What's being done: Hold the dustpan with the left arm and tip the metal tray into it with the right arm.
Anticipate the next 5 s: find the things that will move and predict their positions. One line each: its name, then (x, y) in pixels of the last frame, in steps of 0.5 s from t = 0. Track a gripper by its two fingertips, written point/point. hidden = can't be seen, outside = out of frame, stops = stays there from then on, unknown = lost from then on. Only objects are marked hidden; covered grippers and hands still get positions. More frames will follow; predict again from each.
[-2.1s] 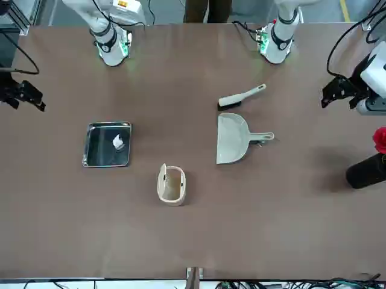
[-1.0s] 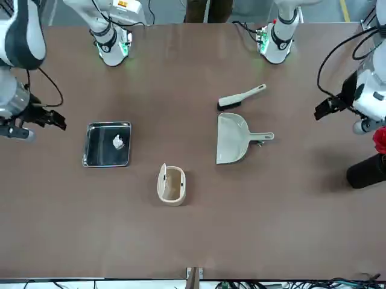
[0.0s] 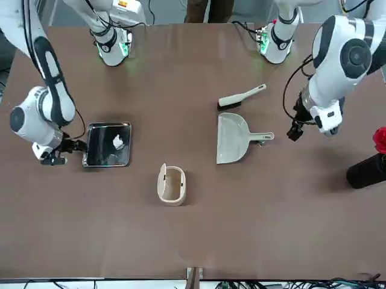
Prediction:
metal tray: (107, 144) (107, 144) (107, 144) (107, 144) (107, 144) (107, 144) (104, 138) (110, 127) (123, 114) (137, 105) (148, 107)
pale green dustpan: (236, 138) (236, 138) (236, 138) (236, 138) (236, 138) (236, 138) (236, 140) (226, 138) (210, 135) (195, 133) (188, 132)
crumpled white paper: (118, 142) (118, 142) (118, 142) (118, 142) (118, 142) (119, 141) (117, 135) (126, 124) (141, 114) (158, 109) (172, 115)
left gripper: (87, 152)/(87, 145) (88, 152)/(88, 145) (89, 152)/(89, 145) (89, 152)/(89, 146) (90, 151)/(90, 148) (86, 149)/(86, 147) (81, 145)/(81, 142) (85, 134)/(85, 131) (98, 119)/(98, 116) (111, 105)/(111, 102) (124, 97)/(126, 94)
right gripper: (294, 141)/(288, 134) (283, 142)/(279, 135) (271, 143)/(270, 135) (266, 148)/(265, 137) (264, 150)/(264, 137) (264, 147)/(264, 138) (264, 147)/(264, 140) (254, 145)/(254, 139) (238, 142)/(238, 135) (224, 139)/(224, 133) (217, 139)/(217, 132)

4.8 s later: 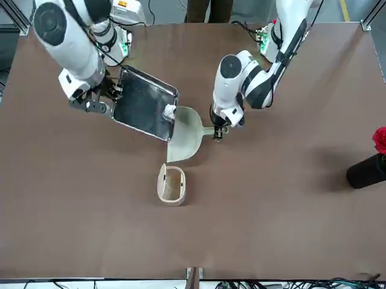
metal tray: (146, 104) (151, 111) (152, 123) (159, 128) (165, 126) (165, 127) (159, 131) (145, 127) (113, 123) (97, 125) (94, 131)
pale green dustpan: (188, 133) (187, 131) (186, 131) (186, 130) (186, 130) (185, 130) (187, 132) (192, 137) (197, 132) (209, 135) (225, 144)
crumpled white paper: (170, 111) (176, 121) (175, 131) (179, 127) (182, 127) (188, 127) (194, 128) (199, 133) (205, 130) (217, 133) (233, 141)
left gripper: (120, 98)/(121, 95) (131, 95)/(133, 93) (138, 105)/(139, 103) (134, 111)/(137, 109) (139, 105)/(141, 104) (140, 104)/(143, 103) (134, 108)/(138, 107) (117, 117)/(119, 115) (81, 117)/(83, 114) (66, 123)/(67, 120) (67, 134)/(67, 131)
right gripper: (218, 139)/(218, 132) (216, 138)/(216, 131) (215, 138)/(215, 131) (215, 137)/(215, 130) (215, 137)/(215, 130) (215, 137)/(215, 130) (216, 138)/(216, 131) (223, 143)/(223, 136) (228, 143)/(228, 136) (241, 147)/(241, 140) (262, 155)/(260, 148)

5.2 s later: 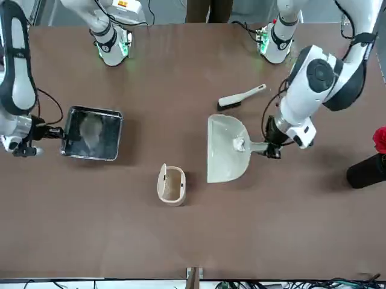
metal tray: (92, 134) (100, 141) (104, 145) stops
pale green dustpan: (231, 148) (229, 164) (218, 182) (215, 194) (214, 205) (204, 205) (192, 199) (189, 198) (184, 195) stops
crumpled white paper: (239, 144) (238, 159) (226, 173) (223, 183) (215, 188) (202, 187) (192, 183) (186, 182) (181, 180) stops
left gripper: (68, 138)/(68, 135) (79, 146)/(79, 143) (84, 150)/(84, 147) (85, 151)/(85, 147) (78, 150)/(79, 145) (66, 140)/(66, 134) (52, 124)/(53, 117) (45, 105)/(46, 98) (42, 99)/(44, 92) (42, 103)/(44, 95) (40, 107)/(42, 100)
right gripper: (270, 158)/(267, 151) (268, 172)/(266, 165) (256, 184)/(255, 177) (254, 189)/(252, 183) (251, 195)/(250, 190) (239, 194)/(239, 190) (223, 188)/(225, 185) (218, 187)/(220, 184) (211, 184)/(215, 181) (209, 185)/(213, 182) (208, 185)/(211, 182)

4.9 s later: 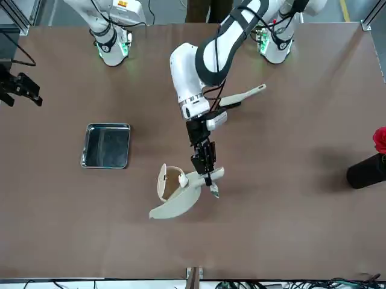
pale green dustpan: (183, 196) (179, 194) (178, 196) (202, 199) (217, 179) (231, 159) (237, 153) (236, 147) stops
crumpled white paper: (183, 180) (175, 177) hidden hidden hidden hidden hidden hidden hidden hidden hidden
left gripper: (40, 107)/(42, 99) (40, 108)/(42, 101) (40, 108)/(42, 101) (40, 108)/(42, 101) (44, 110)/(45, 103) (51, 110)/(52, 103) (53, 110)/(54, 103) (52, 111)/(53, 104) stops
right gripper: (209, 185)/(212, 182) (203, 182)/(207, 179) (203, 183)/(207, 180) (238, 187)/(238, 182) (250, 172)/(250, 167) (265, 163)/(263, 157) (270, 160)/(269, 154) (266, 157)/(265, 150) (267, 158)/(266, 151) (265, 157)/(265, 149) (267, 165)/(266, 152)

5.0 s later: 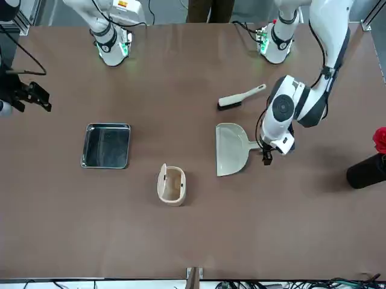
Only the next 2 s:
right gripper: (267, 165)/(266, 152) (284, 158)/(281, 148) (301, 151)/(295, 144) (308, 135)/(303, 129) (308, 122)/(305, 116)

